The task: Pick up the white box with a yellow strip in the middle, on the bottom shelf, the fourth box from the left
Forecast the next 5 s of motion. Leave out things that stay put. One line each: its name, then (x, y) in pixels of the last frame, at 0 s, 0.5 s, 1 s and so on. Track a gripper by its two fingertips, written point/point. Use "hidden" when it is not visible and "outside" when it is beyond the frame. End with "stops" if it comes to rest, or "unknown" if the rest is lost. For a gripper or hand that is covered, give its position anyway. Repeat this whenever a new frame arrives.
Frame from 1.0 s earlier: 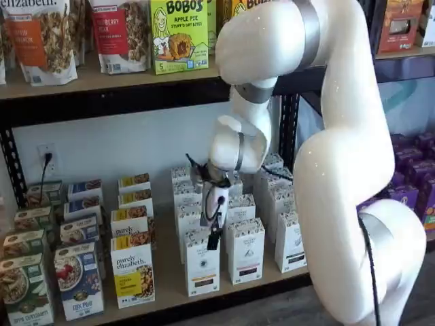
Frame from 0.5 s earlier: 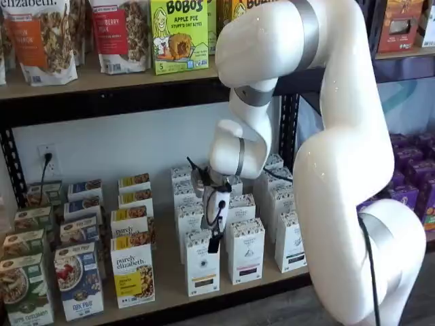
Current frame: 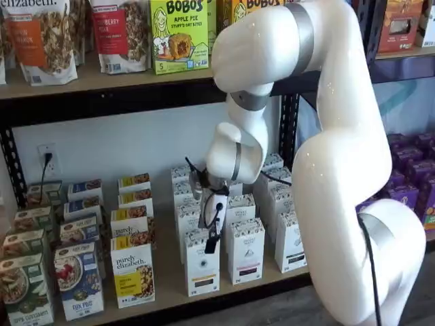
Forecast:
gripper: (210, 251)/(203, 228) (208, 253)/(202, 231) (207, 250)/(201, 228) (206, 248)/(200, 226) (204, 248)/(199, 226) (205, 248)/(200, 227) (206, 252)/(200, 231) (208, 253)/(202, 232) (209, 255)/(203, 235) (208, 254)/(203, 238) (208, 255)/(203, 239)

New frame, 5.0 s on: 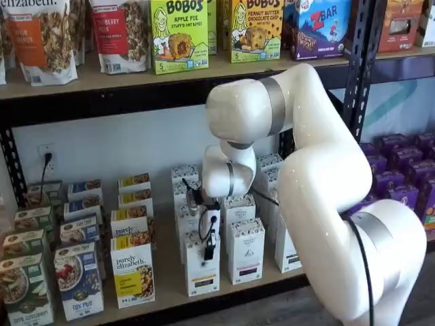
white box with yellow strip: (203, 263) (203, 263) (203, 264) (203, 269) (206, 271) (208, 273) (211, 275) (213, 270) (215, 264) (217, 258) (219, 253)
gripper: (208, 255)/(203, 239) (208, 254)/(204, 241) (208, 254)/(204, 243) (208, 258)/(205, 247) (211, 265)/(207, 253) (215, 264)/(211, 251) (217, 261)/(213, 248) (220, 258)/(216, 245) (222, 252)/(218, 239) (225, 243)/(221, 230) (228, 238)/(223, 225)

